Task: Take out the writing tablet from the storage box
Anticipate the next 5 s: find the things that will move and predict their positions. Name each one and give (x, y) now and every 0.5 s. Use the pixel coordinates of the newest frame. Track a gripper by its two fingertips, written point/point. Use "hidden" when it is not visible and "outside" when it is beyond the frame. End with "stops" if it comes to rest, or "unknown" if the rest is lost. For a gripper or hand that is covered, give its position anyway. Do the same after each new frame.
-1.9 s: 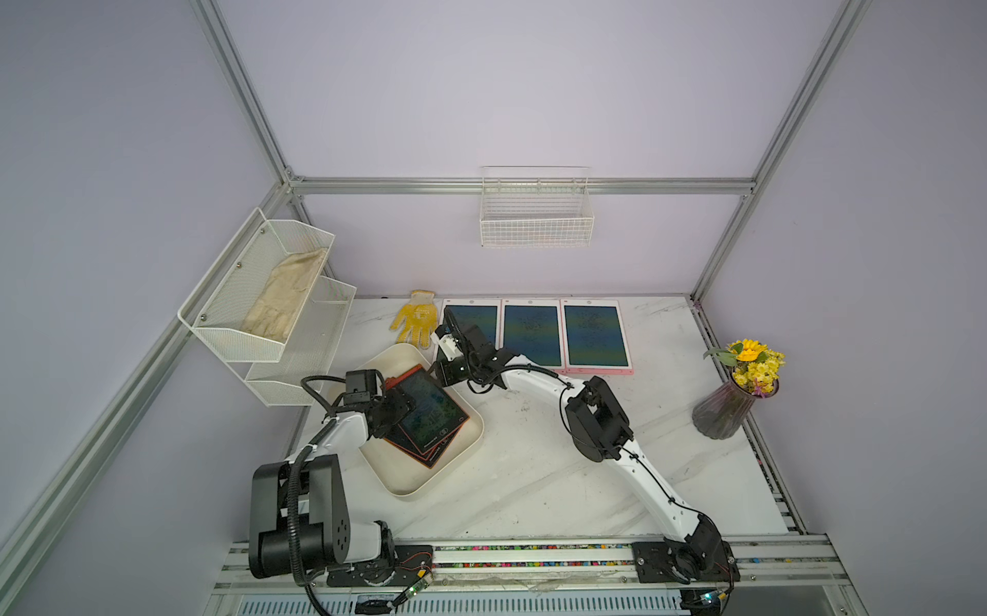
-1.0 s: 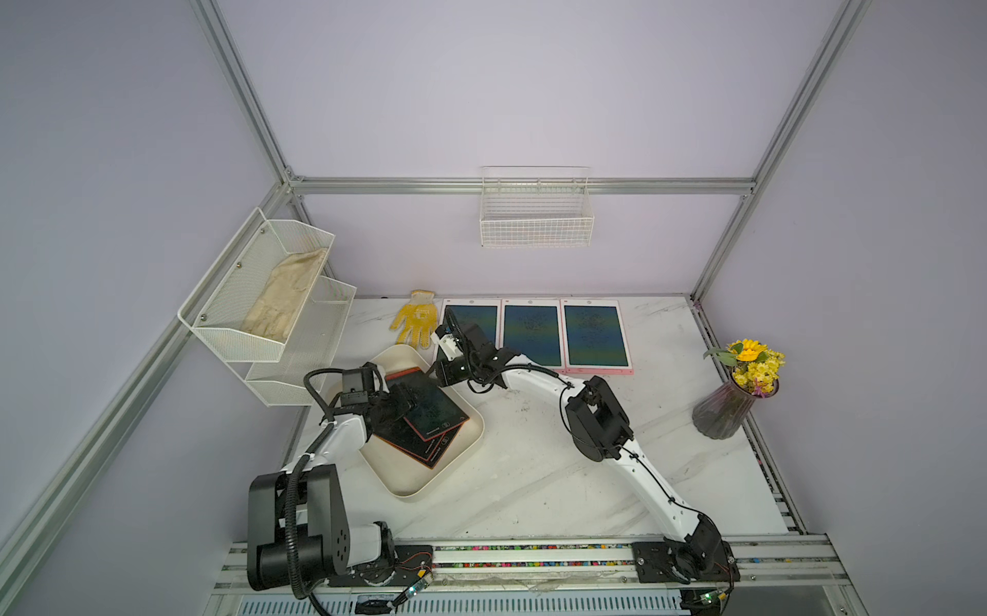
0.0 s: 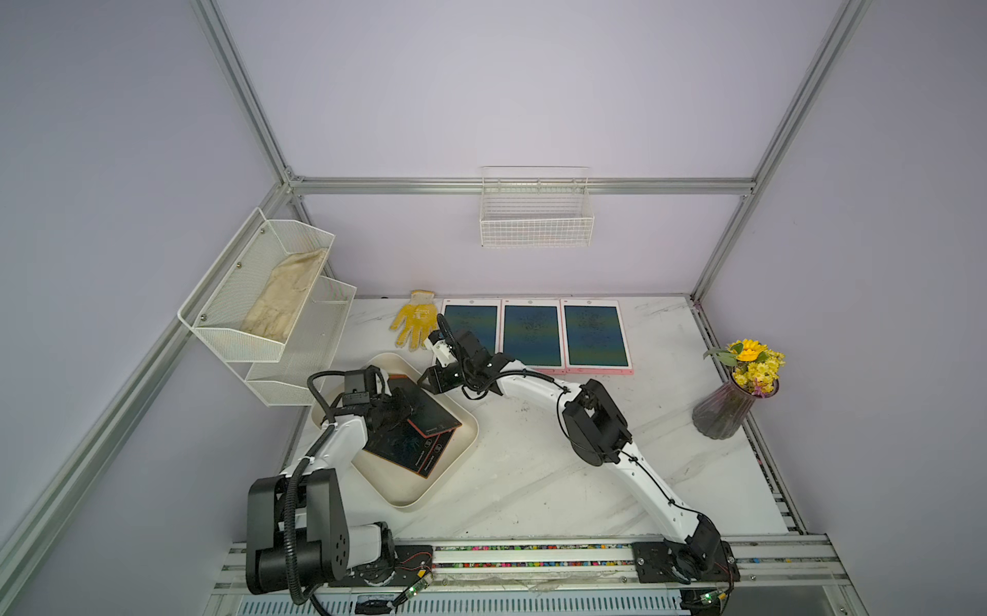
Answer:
red writing tablet: (416, 405) (415, 407) (413, 408) (409, 390) (430, 366) (475, 359) (531, 372) (584, 392) (618, 408) (645, 424) (649, 425)
robot's left gripper: (413, 408)/(418, 403) (415, 408)/(418, 406) (415, 409)/(416, 408) (408, 390)/(409, 389) (425, 367)/(425, 366) (481, 357)/(482, 357) (531, 367)/(532, 367) (589, 390)/(590, 390) (618, 408)/(619, 408) (640, 422)/(644, 421) (640, 422)/(655, 418)
robot's right gripper: (417, 384)/(428, 380) (427, 355)/(440, 351) (436, 349)/(449, 345) (457, 337)/(469, 334) (497, 321)/(509, 320) (545, 320)/(557, 321) (585, 318)/(598, 322) stops

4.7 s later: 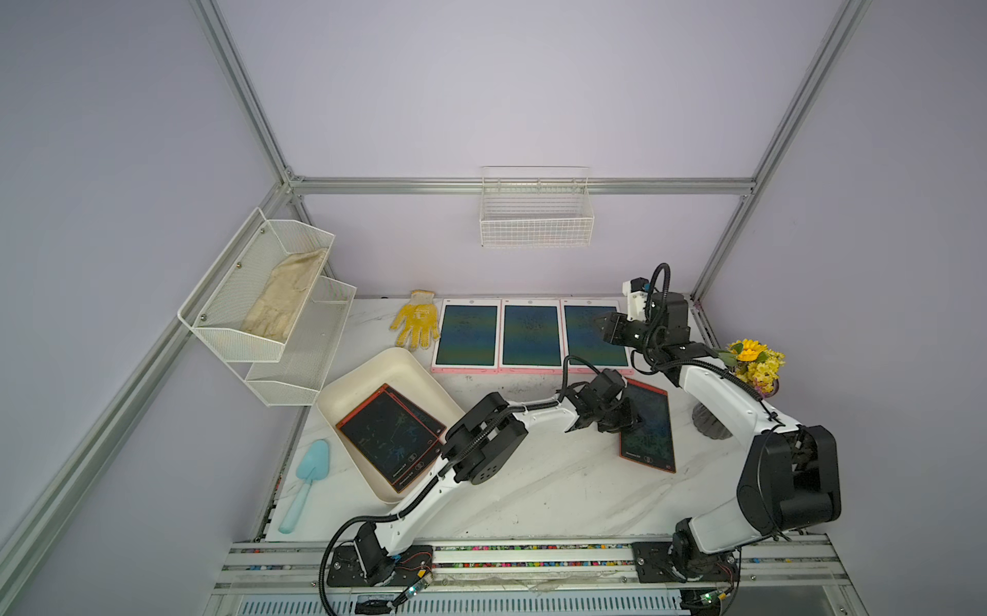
robot's left gripper: (638, 424)/(647, 422) (639, 422)/(654, 418) (634, 426)/(653, 422) (632, 433)/(650, 430) (627, 434)/(647, 432) (614, 434)/(635, 432) (566, 414)/(588, 414) (448, 396)/(472, 386) (371, 428)/(393, 407) (354, 455)/(376, 428) (357, 460)/(377, 433)
robot's right gripper: (592, 319)/(605, 321) (591, 319)/(606, 322) (591, 319)/(606, 322) (590, 319)/(605, 322) (590, 319)/(605, 322) (588, 321)/(603, 324) (552, 348)/(564, 349) (475, 359)/(487, 357) (414, 369)/(425, 363) (394, 408)/(405, 401) (396, 412)/(407, 405)

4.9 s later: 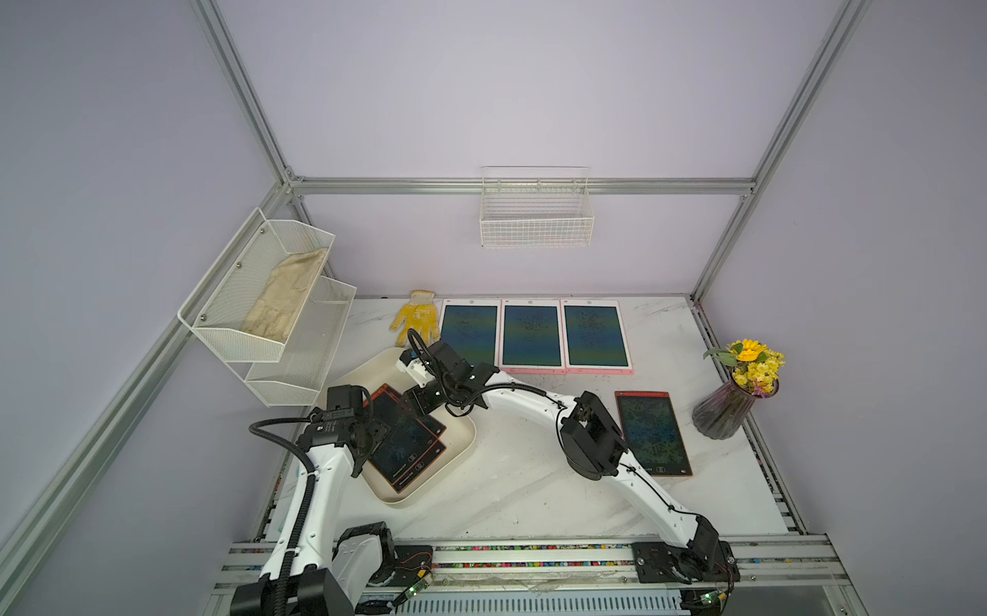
robot's left gripper: (358, 460)/(378, 433) (349, 468)/(370, 440) (351, 467)/(371, 440) (354, 465)/(373, 438) (362, 472)/(378, 451) (368, 470)/(380, 454) (368, 470)/(380, 456) (368, 470)/(378, 456) (368, 470)/(378, 458) stops
robot's right gripper: (396, 411)/(407, 404) (398, 416)/(409, 410) (398, 418)/(410, 411) (403, 420)/(416, 413) (405, 423)/(418, 416) (405, 427)/(418, 420) (409, 437)/(420, 431) (413, 442)/(424, 435) (416, 443)/(426, 438) stops

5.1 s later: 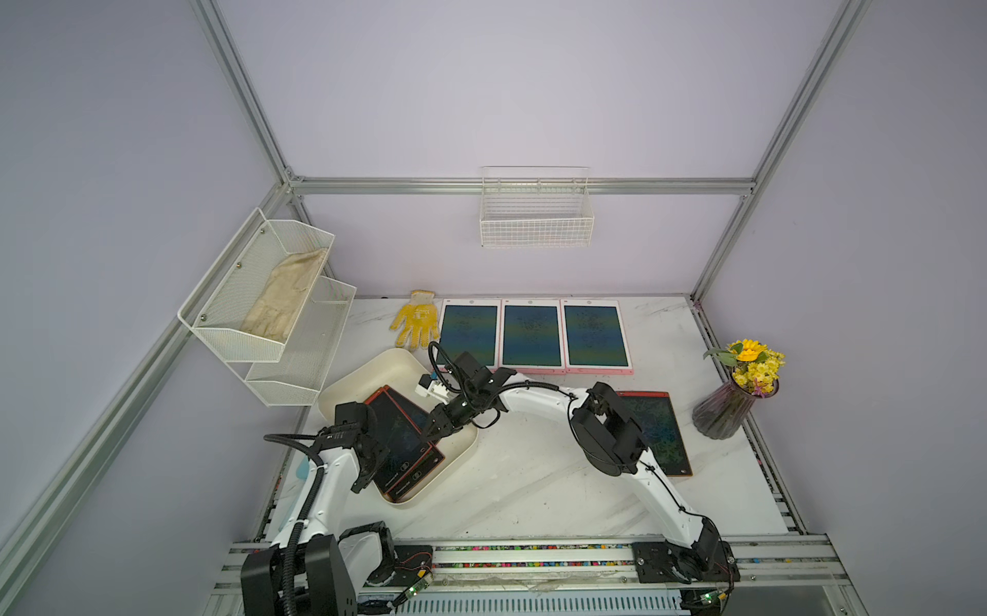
red writing tablet: (392, 436) (382, 433) (372, 419) (368, 416) (366, 409) (378, 380) (427, 345) (468, 327) (505, 323) (522, 327) (525, 327)
red writing tablet: (396, 448) (401, 440) (402, 437) (402, 434) (401, 430) (404, 425) (412, 413) (413, 405) stops
cream storage box: (396, 427) (399, 422) (399, 420) (391, 416) (384, 412) (386, 410) (395, 397) (396, 390) stops
robot's left gripper: (368, 475)/(376, 464) (372, 471)/(379, 461) (373, 470)/(380, 460) (373, 469)/(380, 459) (374, 464)/(381, 454) (381, 456)/(389, 444) (396, 443)/(406, 432) (442, 400)/(458, 393) (471, 390)/(487, 386) (483, 378)/(499, 375) (505, 362)/(520, 361)
robot's right gripper: (420, 442)/(425, 440) (414, 454)/(418, 452) (401, 437)/(405, 435) (396, 429)/(400, 427) (402, 424)/(403, 423) (415, 396)/(417, 395) (457, 371)/(459, 370) (495, 354)/(497, 353) (537, 349)/(539, 349) (549, 357)/(550, 357) (559, 354)/(560, 354)

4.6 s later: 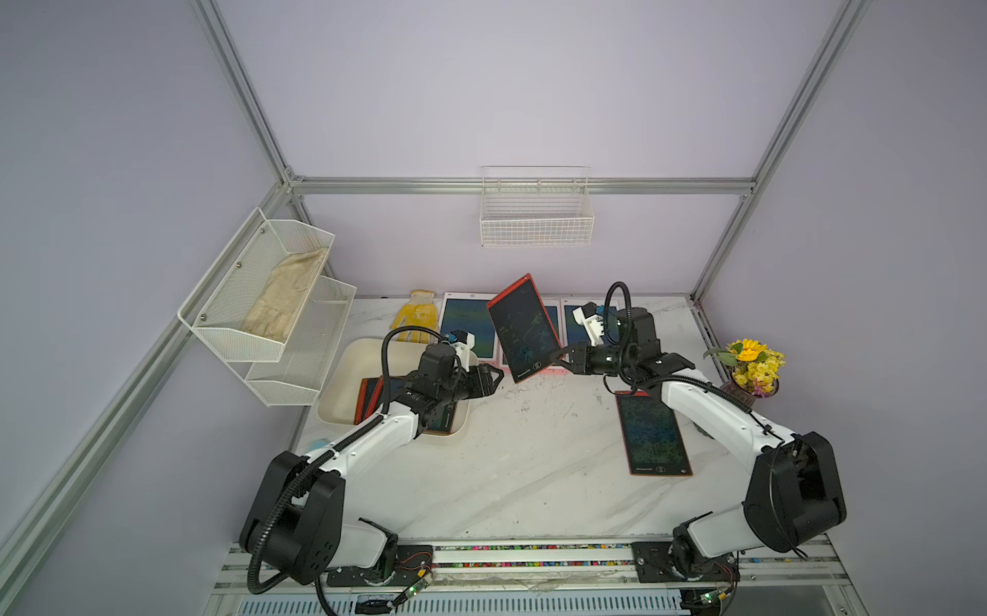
red writing tablet: (524, 328) (525, 327) (526, 325) (523, 322) (524, 321) (529, 328) (535, 343) (545, 365) (568, 393) (576, 406) (582, 423)
robot's left gripper: (487, 376)/(503, 374) (508, 358)/(522, 358) (510, 346)/(521, 346) (514, 344)/(521, 344) (515, 343)/(517, 343) (522, 346)/(523, 346) (522, 361)/(522, 361) (534, 376)/(534, 376) (554, 404)/(555, 404) (564, 415)/(565, 415) (572, 435)/(572, 435)
robot's right gripper: (552, 356)/(554, 356) (558, 355)/(560, 355) (557, 354)/(558, 354) (555, 356)/(556, 356) (557, 356)/(558, 356) (554, 361)/(559, 363) (570, 347)/(578, 351) (597, 336)/(608, 342) stops

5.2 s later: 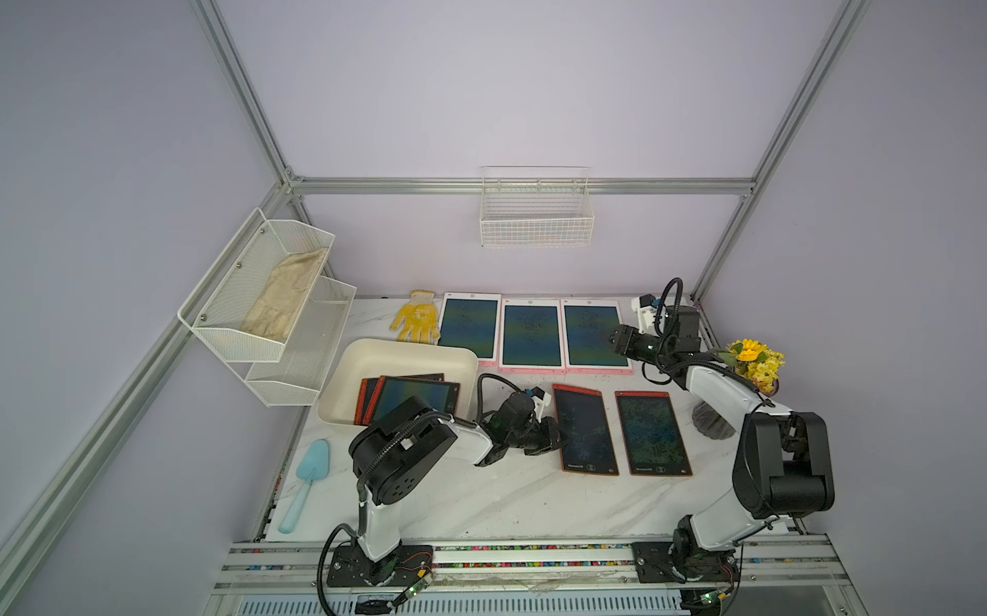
robot's left gripper: (569, 440)/(572, 439) (568, 445)/(579, 442) (569, 441)/(587, 436) (567, 440)/(588, 435) (562, 442)/(584, 436) (547, 445)/(571, 440) (484, 437)/(511, 428) (411, 457)/(436, 437) (392, 461)/(414, 436) (392, 451)/(413, 427) (394, 448)/(414, 425)
robot's right gripper: (599, 334)/(610, 338) (597, 334)/(608, 338) (597, 334)/(608, 338) (597, 334)/(608, 338) (597, 335)/(608, 339) (589, 340)/(601, 343) (515, 337)/(527, 336) (447, 349)/(458, 343) (423, 376)/(437, 366) (429, 383)/(445, 372) (431, 389)/(448, 378)

